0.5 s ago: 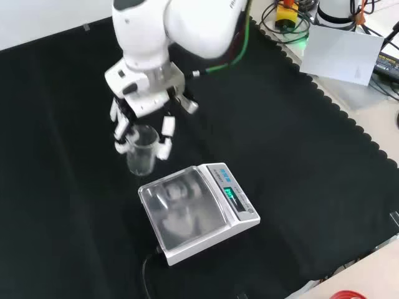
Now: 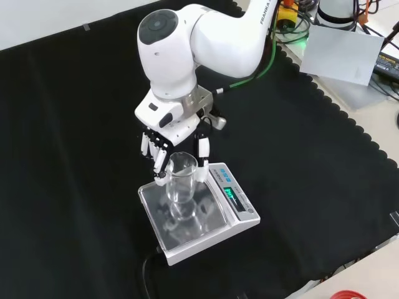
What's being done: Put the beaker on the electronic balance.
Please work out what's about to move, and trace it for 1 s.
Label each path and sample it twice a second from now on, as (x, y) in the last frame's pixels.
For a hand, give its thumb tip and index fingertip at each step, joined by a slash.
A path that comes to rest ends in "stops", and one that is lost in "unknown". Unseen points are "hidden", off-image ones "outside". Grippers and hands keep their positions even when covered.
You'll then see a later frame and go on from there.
clear glass beaker: (181, 178) (183, 187) (183, 188)
white five-fingered robot hand: (199, 178)/(162, 181) (202, 188)/(164, 192) (205, 189)/(143, 197)

